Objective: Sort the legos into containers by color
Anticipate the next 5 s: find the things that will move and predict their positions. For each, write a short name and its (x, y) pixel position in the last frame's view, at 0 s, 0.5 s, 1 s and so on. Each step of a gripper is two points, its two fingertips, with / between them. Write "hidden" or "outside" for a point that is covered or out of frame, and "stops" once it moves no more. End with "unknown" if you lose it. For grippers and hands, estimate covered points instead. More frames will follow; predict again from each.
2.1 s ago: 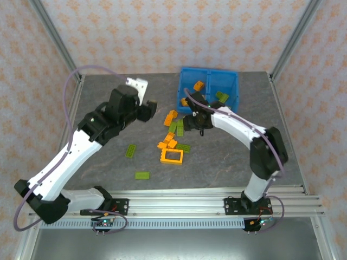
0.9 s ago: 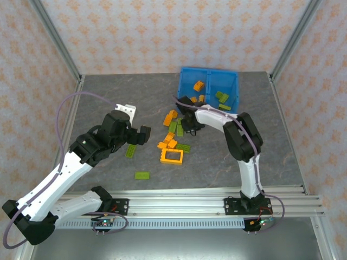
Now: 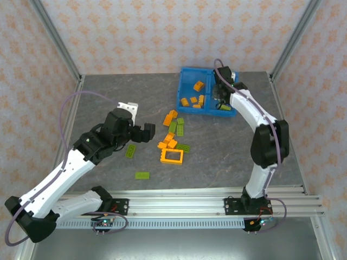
robot's left gripper: (130, 122)/(152, 126) (131, 127)/(152, 129) (144, 127)/(165, 128) (178, 119)/(191, 118) (178, 119)/(189, 117) (177, 120)/(186, 119) (178, 121)/(184, 121) (184, 113)/(190, 113) (214, 85)/(219, 85) (215, 96)/(224, 98) (204, 80)/(216, 81)
robot's right gripper: (220, 93)/(224, 94) (215, 96)/(220, 98) (221, 92)/(228, 95) (232, 114)/(247, 123) (232, 118)/(249, 129) (230, 119)/(247, 129) (230, 118)/(247, 128) (231, 117)/(248, 127) (233, 118)/(250, 129) (235, 121)/(252, 131) (233, 123)/(250, 133)

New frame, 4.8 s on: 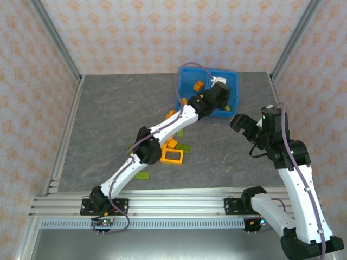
green lego brick: (180, 131) (180, 131) (180, 131) (181, 131) (183, 130) hidden hidden hidden hidden (226, 97) (226, 97)
robot's left gripper: (213, 93)/(223, 95) (163, 72)/(178, 72) (129, 121)/(147, 123) (121, 126)/(142, 130) (122, 126)/(144, 130) (134, 125)/(154, 131) (144, 127)/(161, 134) (141, 128)/(160, 134) (155, 125)/(172, 128) (170, 125)/(183, 128) (167, 129)/(177, 131)
robot's right gripper: (235, 121)/(252, 132) (213, 128)/(230, 135) (186, 133)/(203, 135) (177, 131)/(190, 132) (182, 131)/(187, 132) (199, 117)/(205, 118) (220, 95)/(225, 97) (216, 94)/(224, 97) (224, 97)/(235, 101) (230, 118)/(246, 128) (230, 120)/(246, 129)

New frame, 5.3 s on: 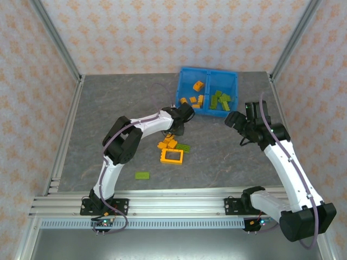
orange lego window frame: (172, 156) (172, 156) (172, 156) (172, 156) (172, 156) (172, 156) (172, 156) (175, 141) (180, 115) (187, 86) (192, 84)
robot's left gripper: (170, 129)/(175, 130) (189, 110)/(195, 111) (217, 93)/(222, 94) (216, 94)/(226, 95) (206, 73)/(222, 76) (134, 99)/(155, 102) (117, 122)/(139, 123) (125, 123)/(147, 124) (136, 119)/(155, 124) (141, 123)/(158, 129) (137, 126)/(155, 129)
robot's right gripper: (230, 120)/(246, 130) (232, 119)/(247, 129) (235, 120)/(250, 130) (236, 122)/(251, 133) (231, 125)/(247, 134) (186, 148)/(202, 146) (178, 157)/(188, 157) (185, 156)/(186, 156) (193, 116)/(194, 116) (199, 85)/(200, 85) (199, 85)/(203, 86)

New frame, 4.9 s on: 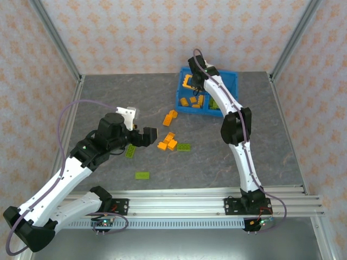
orange lego window frame: (192, 83) (191, 88) (191, 92) stops
orange lego brick: (168, 120) (168, 120) (168, 120) hidden hidden hidden hidden hidden (189, 103) (189, 103) hidden
robot's left gripper: (137, 126)/(156, 130) (138, 127)/(157, 129) (149, 121)/(168, 123) (161, 121)/(176, 125) (167, 120)/(172, 122) (168, 99)/(173, 100) (189, 81)/(194, 82) (188, 88)/(196, 89) (172, 70)/(183, 71) (123, 107)/(139, 111) (120, 125)/(141, 134)
robot's right gripper: (200, 85)/(203, 86) (197, 81)/(205, 83) (206, 89)/(217, 93) (217, 114)/(235, 122) (217, 118)/(234, 128) (217, 118)/(235, 127) (217, 119)/(235, 129) (218, 121)/(236, 131) (207, 122)/(226, 130) (172, 116)/(190, 123) (167, 111)/(182, 118)

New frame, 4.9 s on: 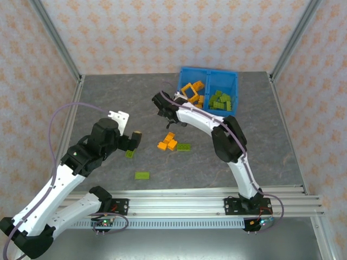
robot's left gripper: (115, 124)/(137, 132) (130, 127)/(148, 139) (131, 128)/(149, 140) (131, 128)/(148, 140) (131, 128)/(148, 141) (131, 128)/(148, 141) (131, 128)/(149, 141) (130, 129)/(148, 142) (127, 127)/(146, 140) (127, 127)/(145, 140) (115, 122)/(137, 127)
robot's right gripper: (167, 112)/(183, 118) (170, 112)/(182, 117) (171, 114)/(177, 116) (173, 123)/(181, 125) (166, 108)/(181, 115) (170, 111)/(178, 115) (175, 117)/(180, 119) (179, 110)/(184, 112) (190, 80)/(194, 82) (187, 86)/(195, 90) (197, 73)/(210, 78)

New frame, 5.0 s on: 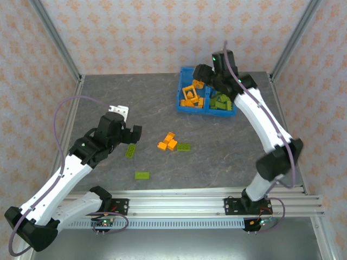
flat green lego plate: (131, 151) (131, 151) (131, 151) (132, 152) (148, 107) (192, 94) hidden hidden hidden (217, 101) (217, 101)
robot's left gripper: (115, 122)/(137, 126) (117, 137)/(138, 137) (122, 153)/(136, 152) (128, 154)/(134, 153) (145, 114)/(152, 114) (210, 94)/(216, 95) (221, 100)/(226, 102) (217, 90)/(230, 94) (154, 90)/(170, 92) (124, 123)/(146, 123) (121, 126)/(143, 126)
robot's right gripper: (197, 73)/(211, 79) (203, 106)/(221, 110) (199, 109)/(216, 114) (199, 109)/(216, 115) (201, 107)/(218, 114) (229, 109)/(247, 120) (237, 117)/(255, 128) (236, 120)/(254, 131) (193, 137)/(212, 138) (184, 156)/(195, 144) (181, 155)/(187, 145)

